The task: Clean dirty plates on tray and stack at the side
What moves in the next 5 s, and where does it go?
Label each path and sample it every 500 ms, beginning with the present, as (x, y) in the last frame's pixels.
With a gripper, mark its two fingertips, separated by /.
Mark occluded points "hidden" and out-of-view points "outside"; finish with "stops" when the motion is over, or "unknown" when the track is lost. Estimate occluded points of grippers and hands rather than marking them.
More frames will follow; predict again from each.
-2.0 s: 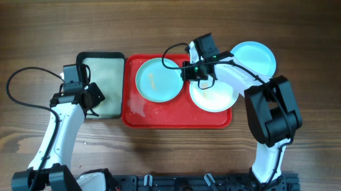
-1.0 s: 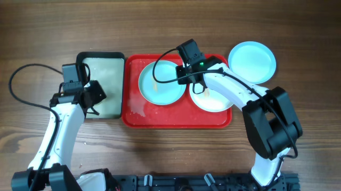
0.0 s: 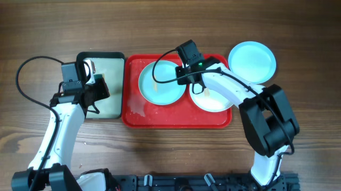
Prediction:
mint green plate: (162, 83) (159, 84) (156, 91) (157, 95) stops
yellow and green sponge: (102, 86) (101, 85) (107, 77) (135, 81) (143, 91) (144, 93) (148, 94) (154, 95) (162, 95) (158, 92) (144, 89)
robot's left gripper: (99, 90)/(99, 90) (99, 90)/(99, 90) (101, 75)/(101, 75) (135, 80)/(135, 80) (142, 89)/(142, 89) (144, 95)/(144, 95) (147, 98)/(147, 98) (154, 97)/(155, 97) (166, 98)/(166, 98) (155, 90)/(156, 90) (144, 89)/(144, 89)
robot's right gripper: (183, 75)/(186, 75) (182, 78)/(182, 78) (178, 86)/(178, 85) (180, 90)/(180, 90) stops

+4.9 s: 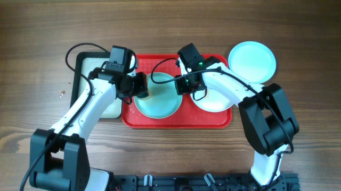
yellow and green sponge: (143, 88) (150, 94) (157, 100) (170, 102) (164, 101) (157, 100) (153, 99) (157, 102) (164, 104) (173, 104) (176, 103)
robot's left gripper: (143, 89)/(143, 89) (149, 103)/(149, 103) (154, 104)/(154, 104) (175, 104)/(175, 104) (169, 101)/(170, 100) (151, 95)/(151, 95) (154, 100)/(154, 100) (156, 104)/(157, 104) (164, 105)/(164, 105) (177, 103)/(177, 103) (178, 103)/(178, 103)

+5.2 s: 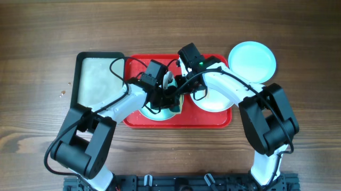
yellow and green sponge: (176, 103) (175, 103) (172, 103) (160, 102) (147, 93) (156, 94) (167, 94) (124, 93) (103, 93) hidden hidden
robot's left gripper: (178, 103)/(178, 103) (177, 103)/(177, 103) (174, 103)/(174, 103) (157, 100)/(157, 100) (144, 93)/(144, 93) (156, 95)/(156, 95) (168, 95)/(168, 95) (118, 91)/(119, 91) (97, 95)/(98, 95) (100, 99)/(100, 99) (100, 101)/(100, 101)

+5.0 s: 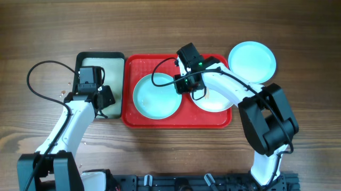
mint green plate: (157, 96) (157, 96) (157, 96) (157, 96) (157, 96) (158, 95) (157, 95) (156, 92) (155, 73) (142, 61) (127, 51)
robot's right gripper: (178, 89)/(180, 89) (177, 88)/(181, 88) (177, 88)/(181, 88) (176, 88)/(181, 88) (176, 88)/(181, 87) (179, 89)/(179, 89) (179, 88)/(179, 88) (178, 87)/(178, 87) (177, 64)/(177, 64) (179, 53)/(179, 53) (153, 46)/(153, 46)

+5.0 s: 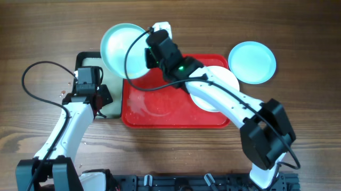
mint green plate: (127, 51) (111, 43) (95, 33) (92, 38) (93, 38) (93, 38) (93, 38) (93, 38) (97, 63) (129, 44) (201, 32)
robot's right gripper: (153, 46)/(153, 46) (134, 35)/(134, 35) (116, 22)/(116, 22) (105, 26)/(105, 26) (105, 26)/(105, 26) (105, 26)/(105, 26) (105, 26)/(105, 26) (105, 26)/(105, 26) (114, 46)/(114, 46) (146, 34)/(146, 34) (237, 29)/(237, 29)

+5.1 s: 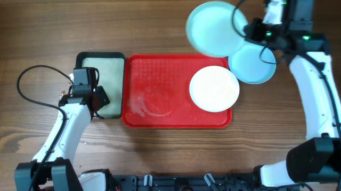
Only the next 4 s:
mint green plate: (217, 29) (243, 42) (256, 53) (251, 59) stops
white plate: (214, 89) (214, 89) (214, 89) (214, 89) (214, 89) (214, 89) (214, 89) (193, 89) (170, 94)
robot's right gripper: (247, 28)/(247, 29) (286, 40)/(286, 40) (278, 63)/(279, 63) (267, 66)/(281, 71) (249, 64)/(265, 67) (237, 75)/(253, 76) (237, 90)/(243, 91) (221, 88)/(221, 88) (187, 91)/(187, 91)

